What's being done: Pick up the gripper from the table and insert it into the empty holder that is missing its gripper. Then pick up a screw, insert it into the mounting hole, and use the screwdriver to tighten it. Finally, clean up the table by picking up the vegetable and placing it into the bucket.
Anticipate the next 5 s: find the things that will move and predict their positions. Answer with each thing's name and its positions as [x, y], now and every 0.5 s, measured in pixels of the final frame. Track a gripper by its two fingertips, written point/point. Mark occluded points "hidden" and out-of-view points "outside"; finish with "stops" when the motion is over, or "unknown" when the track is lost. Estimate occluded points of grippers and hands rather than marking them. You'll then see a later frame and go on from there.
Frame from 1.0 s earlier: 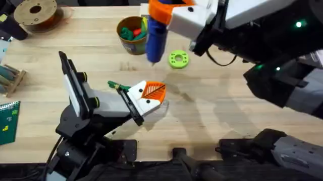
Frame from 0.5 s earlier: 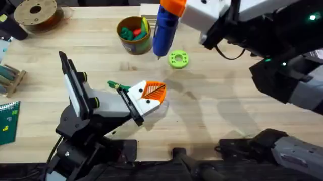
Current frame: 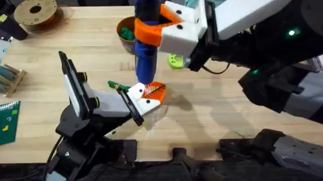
blue electric screwdriver: [147, 34] [141, 38] [139, 38] [139, 39] [167, 35] [195, 31] [212, 44] [213, 52] [213, 59] stops
left gripper: [165, 84]/[166, 86] [165, 84]/[166, 86] [165, 84]/[166, 86] [165, 84]/[166, 86] [165, 84]/[166, 86] [165, 84]/[166, 86] [165, 84]/[166, 86] [165, 84]/[166, 86] [165, 84]/[166, 86] [148, 72]/[163, 80] [132, 60]/[160, 74]
right gripper: [135, 27]/[140, 12] [129, 32]/[134, 18] [127, 33]/[132, 19] [128, 34]/[133, 20] [156, 34]/[162, 20] [183, 35]/[191, 20] [206, 50]/[209, 38] [206, 62]/[208, 41] [206, 74]/[208, 45] [196, 69]/[205, 46] [186, 64]/[202, 46]

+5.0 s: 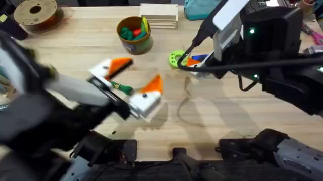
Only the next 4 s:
green toy vegetable: [121, 87] [121, 87] [121, 87] [121, 85] [125, 71] [129, 58] [131, 35] [132, 33] [134, 32]
left gripper: [132, 60]/[160, 74] [130, 63]/[141, 80] [127, 66]/[121, 86] [126, 67]/[108, 88] [129, 57]/[117, 71] [132, 48]/[126, 54] [134, 28]/[129, 32] [138, 25]/[125, 31] [140, 13]/[123, 20]
right gripper: [186, 64]/[202, 46] [185, 64]/[202, 47] [185, 64]/[203, 47] [185, 64]/[203, 47] [185, 64]/[203, 47] [185, 64]/[203, 47] [185, 64]/[203, 47] [185, 64]/[203, 47] [192, 67]/[215, 45]

